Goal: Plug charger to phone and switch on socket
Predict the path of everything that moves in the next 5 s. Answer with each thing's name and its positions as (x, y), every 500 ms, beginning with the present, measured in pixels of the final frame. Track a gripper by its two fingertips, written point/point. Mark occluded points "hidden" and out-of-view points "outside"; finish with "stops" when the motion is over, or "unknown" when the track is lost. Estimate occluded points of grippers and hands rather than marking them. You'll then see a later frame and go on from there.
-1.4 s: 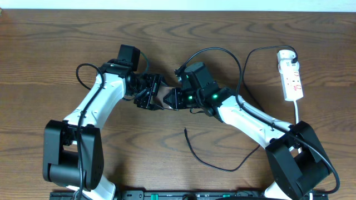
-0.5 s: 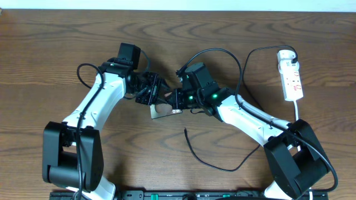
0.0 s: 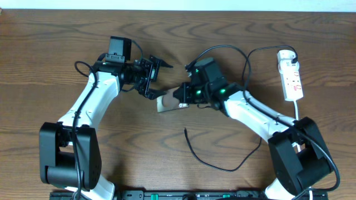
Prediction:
Galaxy smartphone: (174, 99) (178, 81) (182, 63) (186, 45) (179, 46) (172, 47) (169, 45) (167, 41) (166, 38) (149, 35) (138, 45)
robot's left gripper: (166, 90)/(173, 67) (168, 78)/(176, 57) (171, 54)/(179, 38) (169, 45)/(177, 30) (166, 45)/(173, 28) (164, 45)/(169, 24) (163, 32)/(163, 31) (163, 31)/(163, 30) (162, 28)/(162, 27) (138, 25)/(138, 24) (128, 38)/(128, 38)
robot's right gripper: (174, 95)/(174, 95) (185, 78)/(185, 78) (193, 55)/(193, 55) (194, 44)/(194, 44) (195, 35)/(195, 36) (178, 43)/(178, 43) (175, 42)/(175, 42) (175, 42)/(175, 42) (166, 38)/(167, 58) (176, 35)/(177, 54) (179, 60)/(188, 75)

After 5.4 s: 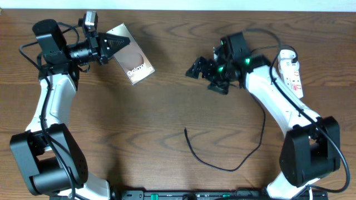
Galaxy smartphone: (130, 54) (124, 58) (116, 60) (107, 59) (105, 59) (105, 59) (105, 59) (108, 59) (125, 61) (149, 66) (154, 71)
black charger cable: (245, 112) (245, 112) (245, 112) (245, 112) (245, 112) (245, 112) (239, 100) (234, 95) (235, 102) stops
robot's left gripper: (129, 41)/(129, 41) (129, 48)/(129, 48) (104, 47)/(104, 46) (101, 47)/(101, 46) (101, 47)/(101, 46) (101, 47)/(101, 46) (101, 47)/(101, 46) (101, 47)/(101, 46) (121, 48)/(121, 47) (154, 54)/(154, 54) (156, 60)/(156, 60)
robot's right gripper: (188, 74)/(209, 85) (190, 93)/(217, 95) (184, 121)/(210, 118) (175, 137)/(199, 131) (184, 140)/(192, 138) (188, 139)/(188, 139) (181, 108)/(181, 108) (183, 89)/(183, 89) (181, 112)/(181, 112) (174, 117)/(174, 117) (173, 116)/(173, 116)

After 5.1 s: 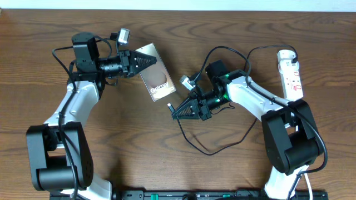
Galaxy smartphone: (155, 72) (155, 72) (158, 67) (148, 63) (135, 59) (127, 58) (124, 60) (129, 61) (134, 61) (137, 61) (139, 61)
black charger cable: (233, 103) (233, 102) (233, 101) (231, 100) (229, 98) (227, 98) stops
robot's left gripper: (156, 60)/(156, 60) (155, 59)/(156, 59) (158, 55)/(158, 55) (154, 51)/(154, 51) (135, 47)/(135, 47) (120, 47)/(120, 46) (122, 49)/(122, 48) (136, 49)/(136, 49) (136, 49)/(136, 49) (136, 48)/(136, 48) (141, 49)/(141, 49)
robot's right gripper: (173, 116)/(173, 116) (175, 113)/(175, 113) (175, 110)/(175, 110) (173, 103)/(173, 103) (168, 101)/(168, 101) (155, 104)/(155, 104) (155, 103)/(155, 103) (155, 102)/(155, 102) (156, 101)/(156, 101) stops

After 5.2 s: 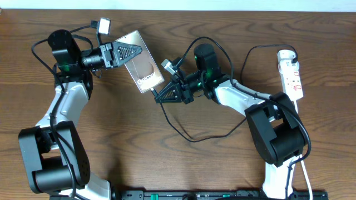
Galaxy smartphone: (140, 61) (140, 61) (140, 61) (140, 61) (141, 60) (143, 59) (144, 59) (146, 58) (146, 62) (137, 72) (131, 88)
black charger cable: (225, 96) (225, 96) (225, 96) (225, 95) (226, 95) (226, 95) (227, 95) (227, 95) (227, 96) (224, 100) (222, 105)
robot's left gripper: (141, 49)/(141, 49) (141, 49)/(141, 49) (141, 49)/(141, 49) (141, 49)/(141, 49) (146, 48)/(146, 49) (146, 48)/(146, 48) (146, 48)/(147, 48) (149, 48)/(150, 48) (154, 54)/(154, 54) (138, 57)/(139, 57) (126, 80)/(126, 79)
robot's right gripper: (157, 100)/(157, 100) (158, 99)/(158, 99) (158, 98)/(158, 98) (158, 97)/(158, 97) (158, 96)/(158, 96) (161, 94)/(161, 94) (161, 94)/(161, 94) (162, 94)/(162, 94) (166, 97)/(159, 86) stops

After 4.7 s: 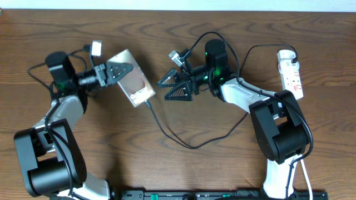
Galaxy smartphone: (131, 78) (130, 95) (132, 106) (132, 110) (132, 115) (131, 120) (133, 123) (136, 125) stops
black charger cable: (222, 102) (222, 107) (223, 110) (224, 111) (224, 112) (224, 113) (225, 114) stops
robot's left gripper: (131, 67)/(131, 67) (126, 85)/(126, 85) (127, 97)/(127, 97) (127, 101)/(128, 101) (127, 111)/(127, 111) (126, 114)/(126, 113) (126, 119)/(128, 116) (127, 124)/(132, 115) (123, 133)/(129, 119) (110, 135)/(118, 121) (88, 112)/(108, 98)

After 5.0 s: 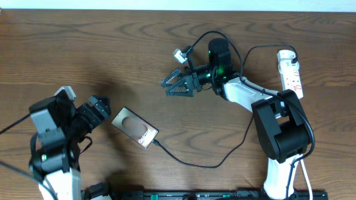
robot's left gripper: (88, 112)/(108, 98) (87, 111)/(108, 98) (88, 112)/(108, 98) (90, 112)/(109, 97) (88, 97)/(110, 88) stops
robot's right gripper: (167, 92)/(163, 85) (175, 87)/(185, 91) (237, 72)/(265, 78) (306, 67)/(336, 85) (304, 67)/(330, 81) (315, 58)/(340, 71) (322, 43)/(342, 56) (307, 54)/(325, 63) (287, 60)/(304, 67) (286, 62)/(303, 69) (280, 63)/(297, 70)

